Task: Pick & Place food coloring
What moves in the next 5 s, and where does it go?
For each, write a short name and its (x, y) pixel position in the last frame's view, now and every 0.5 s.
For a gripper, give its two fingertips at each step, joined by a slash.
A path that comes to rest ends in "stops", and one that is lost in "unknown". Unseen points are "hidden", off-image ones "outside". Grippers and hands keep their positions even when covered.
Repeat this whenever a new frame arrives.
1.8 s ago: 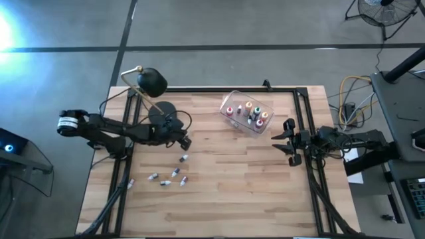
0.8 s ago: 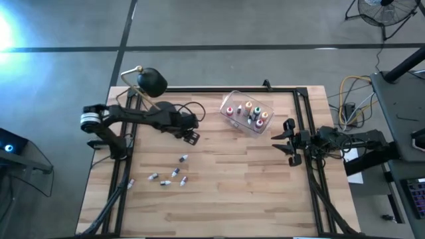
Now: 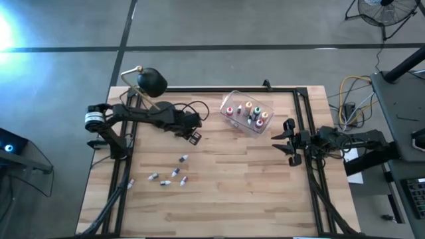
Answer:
robot's left gripper: (188, 132)/(189, 133) (188, 131)/(192, 133) (190, 134)/(193, 135) (195, 132)/(197, 133) (237, 108)/(238, 109) (240, 117)/(242, 119) (239, 113)/(241, 117) (193, 126)/(196, 130) (176, 129)/(179, 131) (177, 131)/(179, 133) (193, 126)/(194, 127)

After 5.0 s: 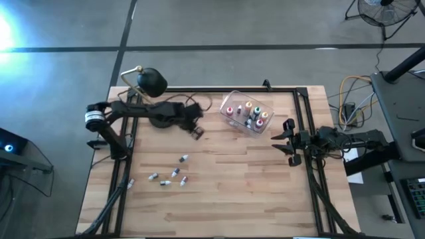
small food coloring bottle: (183, 158) (183, 158) (183, 158) (183, 158) hidden hidden hidden (244, 130) stops
robot's left gripper: (193, 126)/(194, 127) (249, 103)/(250, 105) (232, 94)/(235, 99) (186, 136)/(188, 141) (182, 156)/(185, 160) (184, 156)/(186, 159) (229, 110)/(230, 111) (230, 107)/(233, 116) (164, 153)/(164, 163) (129, 178)/(131, 187) (133, 180)/(136, 188)

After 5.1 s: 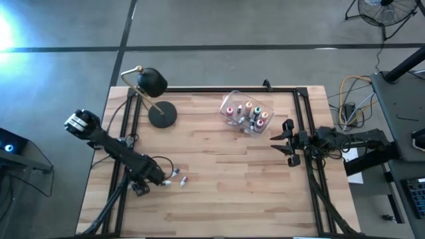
small food coloring bottle: (131, 184) (131, 184) hidden hidden hidden hidden (236, 116) stops
small blue food coloring bottle: (175, 173) (175, 173) (175, 173) (193, 174) (203, 175) stops
robot's left gripper: (132, 179)/(135, 187) (129, 183)/(133, 190) (134, 183)/(135, 185) (203, 140)/(204, 141) (247, 95)/(249, 98) (239, 96)/(242, 104) (185, 144)/(184, 152) (166, 176)/(166, 184) (169, 179)/(169, 185) (189, 152)/(189, 154) (238, 93)/(239, 96)

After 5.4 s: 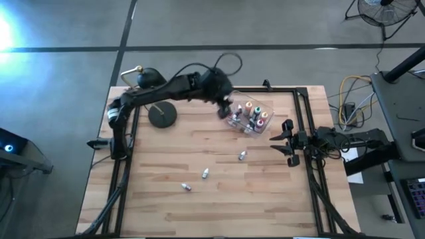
small red food coloring bottle: (187, 187) (187, 187) (187, 187) hidden hidden hidden hidden (240, 117) stops
robot's left gripper: (229, 95)/(231, 101) (189, 143)/(188, 149) (185, 186)/(182, 192) (188, 185)/(186, 190) (201, 163)/(201, 165) (241, 104)/(242, 106) (236, 94)/(238, 98) (204, 139)/(207, 143) (204, 166)/(207, 169) (208, 171)/(211, 174) (210, 171)/(209, 176)

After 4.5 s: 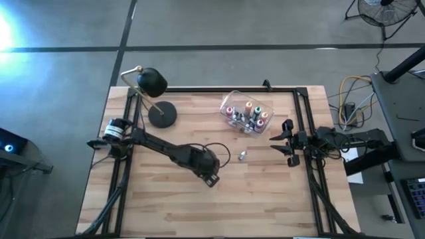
robot's left gripper: (208, 171)/(211, 174) (210, 171)/(209, 176) (211, 176)/(209, 180) (212, 166)/(211, 168) (242, 103)/(243, 106) (244, 91)/(247, 97) (239, 139)/(242, 143) (238, 147)/(241, 151) (238, 150)/(240, 155) (224, 140)/(227, 145) (206, 130)/(211, 134)
robot's right gripper: (270, 145)/(269, 140) (270, 146)/(269, 140) (270, 146)/(269, 140) (270, 145)/(269, 140) (270, 146)/(269, 140) (270, 146)/(269, 140) (270, 145)/(269, 140) (270, 146)/(269, 140) (270, 145)/(269, 140) (277, 133)/(276, 128) (266, 103)/(264, 105)

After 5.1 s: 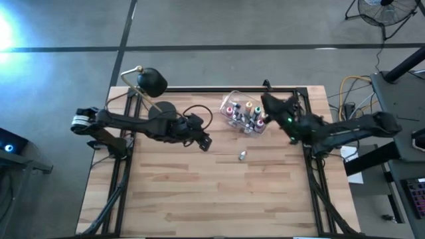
small food coloring bottle: (242, 155) (242, 155) (242, 155) hidden hidden hidden hidden hidden (244, 119) stops
robot's left gripper: (204, 130)/(209, 133) (191, 129)/(195, 132) (179, 128)/(184, 131) (177, 128)/(181, 131) (176, 128)/(181, 131) (176, 128)/(181, 131) (176, 128)/(181, 131) (177, 128)/(181, 131) (177, 128)/(181, 131) (185, 134)/(186, 138) (168, 125)/(167, 131)
robot's right gripper: (264, 95)/(262, 98) (226, 141)/(226, 136) (240, 145)/(241, 139) (246, 162)/(242, 157) (247, 160)/(241, 152) (246, 158)/(243, 153) (233, 150)/(233, 149) (237, 112)/(240, 112) (231, 106)/(234, 107) (242, 121)/(240, 113) (263, 129)/(260, 121)

